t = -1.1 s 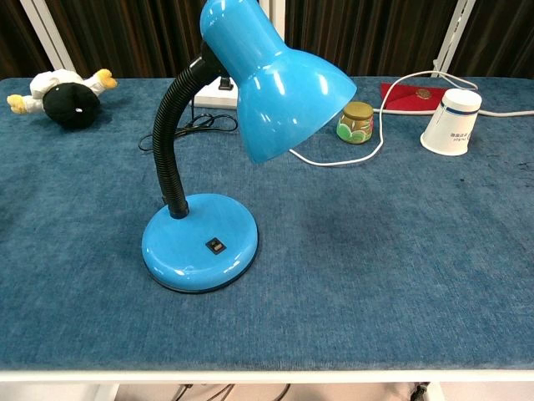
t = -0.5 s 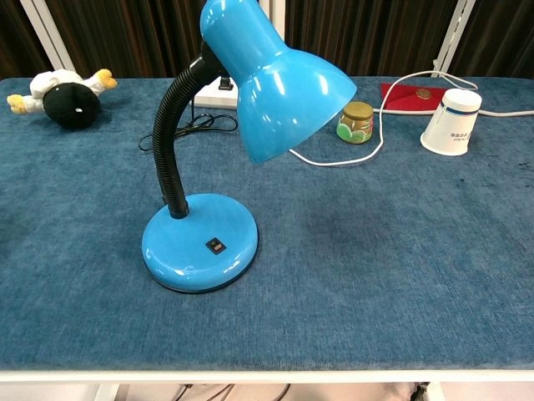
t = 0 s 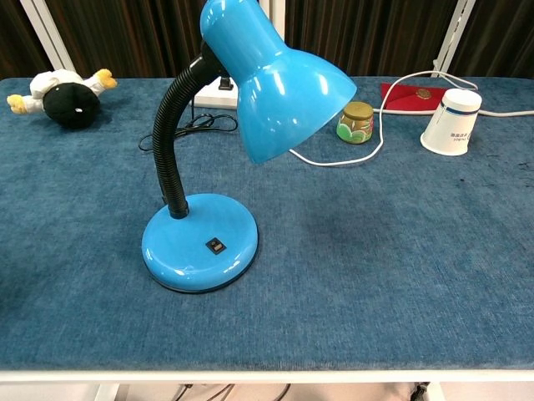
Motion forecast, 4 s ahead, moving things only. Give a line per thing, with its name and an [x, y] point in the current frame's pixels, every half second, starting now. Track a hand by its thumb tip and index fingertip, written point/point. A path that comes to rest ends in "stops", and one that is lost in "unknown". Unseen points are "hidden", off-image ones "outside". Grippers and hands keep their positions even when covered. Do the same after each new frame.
white and black robot hand: outside [47, 260]/[103, 194] [100, 284]/[171, 220] [130, 286]/[197, 225] [145, 294]/[212, 238] [153, 301]/[219, 248] [154, 305]/[219, 250] [135, 301]/[198, 248] [55, 273]/[113, 230]

